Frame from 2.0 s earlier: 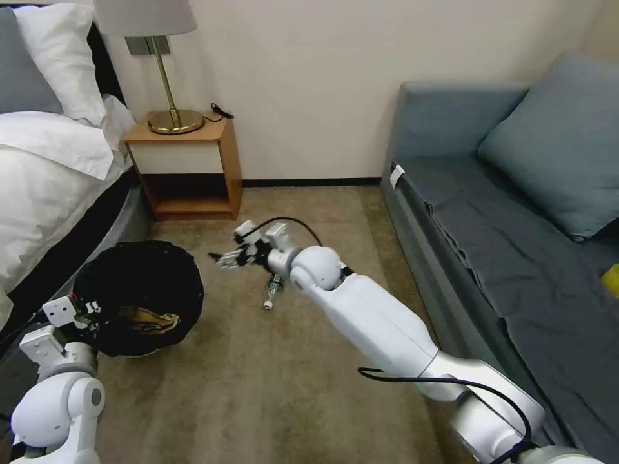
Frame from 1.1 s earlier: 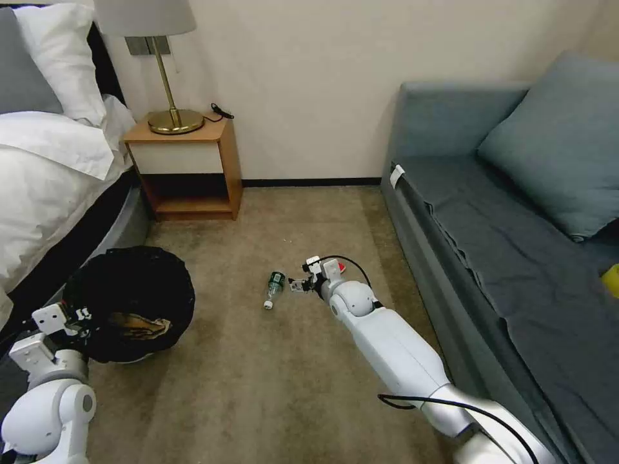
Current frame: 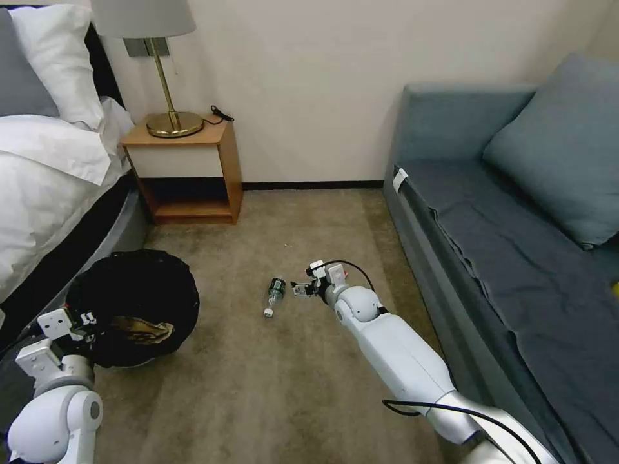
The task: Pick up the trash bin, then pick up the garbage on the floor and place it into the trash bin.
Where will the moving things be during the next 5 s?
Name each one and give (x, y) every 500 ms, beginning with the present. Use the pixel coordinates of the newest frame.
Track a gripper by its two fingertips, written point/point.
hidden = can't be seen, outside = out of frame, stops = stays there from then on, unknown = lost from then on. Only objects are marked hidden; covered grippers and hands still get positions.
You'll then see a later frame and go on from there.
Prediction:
clear plastic bottle with green label: (276, 293) (274, 304) (273, 314) (272, 325) (272, 337) (270, 349) (271, 358) (269, 365) stops
red and white wrapper: hidden hidden (326, 304) (327, 312) (329, 323) (331, 334) (333, 341) (333, 347) stops
robot's right gripper: (320, 272)/(292, 284) (319, 274)/(292, 285) (317, 276)/(289, 287) (317, 276)/(290, 288) (319, 277)/(291, 289) (317, 280)/(290, 292) (309, 287)/(282, 301) (305, 297)/(278, 310) (286, 324)/(257, 336) (283, 343)/(250, 352) (282, 353)/(250, 363)

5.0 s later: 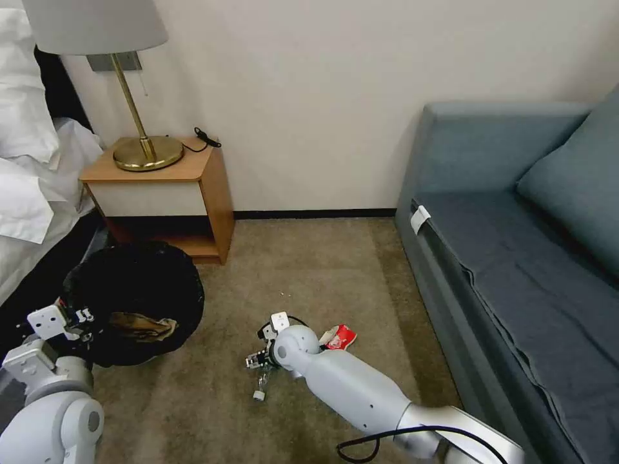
clear plastic bottle with green label: (269, 366) (269, 366) (269, 366) (270, 362) (273, 333) (259, 280) (203, 280) (141, 288) (155, 293) (150, 307) (148, 318)
robot's right gripper: (282, 353)/(250, 363) (284, 358)/(253, 370) (279, 365)/(252, 376) (274, 367)/(263, 371) (275, 342)/(269, 344) (269, 286)/(263, 288) (191, 274)/(184, 277) (149, 300)/(141, 306) (173, 293)/(147, 310) (233, 269)/(201, 287) (313, 297)/(287, 314)

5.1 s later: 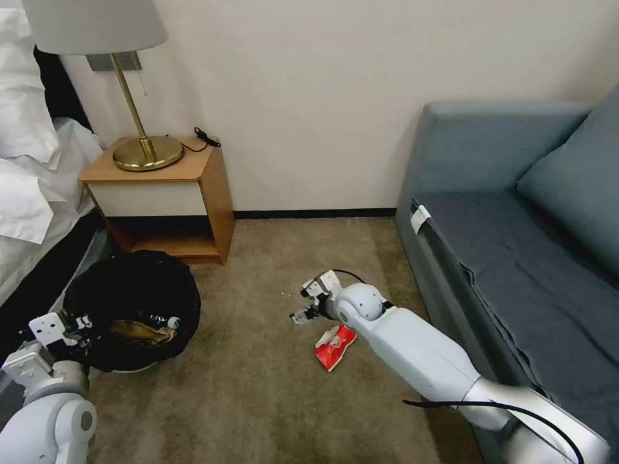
trash bin with black liner: (133, 311) (134, 313) (133, 313) (132, 313) (131, 312) (132, 311) (136, 311) (142, 311) (148, 312) (154, 322) (161, 332)
red and white wrapper: (335, 347) (335, 347) (336, 347) (339, 346) (343, 345) (316, 310) (275, 296) (223, 302) (171, 308) (174, 320) (181, 332)
robot's left gripper: (80, 311)/(82, 310) (80, 312)/(82, 311) (79, 314)/(81, 313) (77, 314)/(80, 313) (75, 313)/(77, 312) (75, 314)/(78, 313) (82, 309)/(84, 308) (94, 311)/(96, 310) (96, 311)/(99, 310) stops
robot's right gripper: (318, 300)/(293, 317) (345, 320)/(320, 336) (355, 330)/(329, 344) (345, 337)/(332, 344) (338, 335)/(338, 335) (328, 309)/(328, 309) (259, 257)/(259, 257) (172, 265)/(172, 265) (176, 291)/(171, 295) (187, 282)/(165, 300) (198, 254)/(161, 272)

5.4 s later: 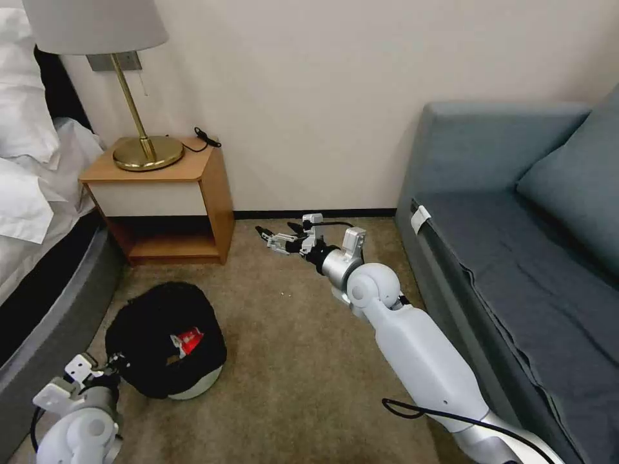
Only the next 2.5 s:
robot's left gripper: (115, 342)/(116, 341) (102, 368)/(120, 351) (50, 348)/(100, 323) (90, 291)/(142, 284) (123, 279)/(170, 275) (122, 280)/(170, 276)
robot's right gripper: (286, 227)/(256, 231) (285, 231)/(255, 235) (293, 231)/(263, 234) (325, 254)/(296, 250) (353, 266)/(326, 257) (353, 267)/(326, 258)

